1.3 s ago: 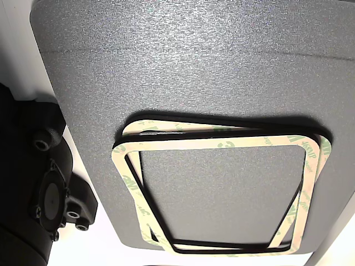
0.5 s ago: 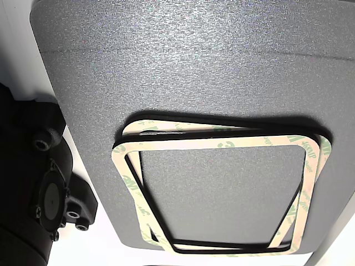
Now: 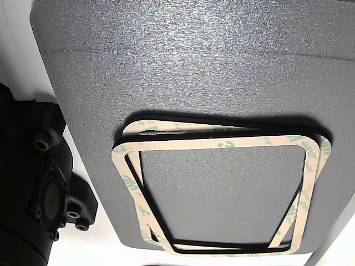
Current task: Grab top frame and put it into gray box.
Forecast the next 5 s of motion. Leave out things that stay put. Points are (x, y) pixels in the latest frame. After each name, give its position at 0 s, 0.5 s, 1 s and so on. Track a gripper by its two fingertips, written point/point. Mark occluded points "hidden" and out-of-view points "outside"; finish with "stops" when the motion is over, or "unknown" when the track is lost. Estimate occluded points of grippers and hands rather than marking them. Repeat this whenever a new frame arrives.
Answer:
black gripper: outside outside outside outside outside outside (286, 197)/(329, 199) (290, 190)/(323, 192) (290, 187)/(318, 188) (291, 183)/(313, 185) (291, 181)/(310, 183)

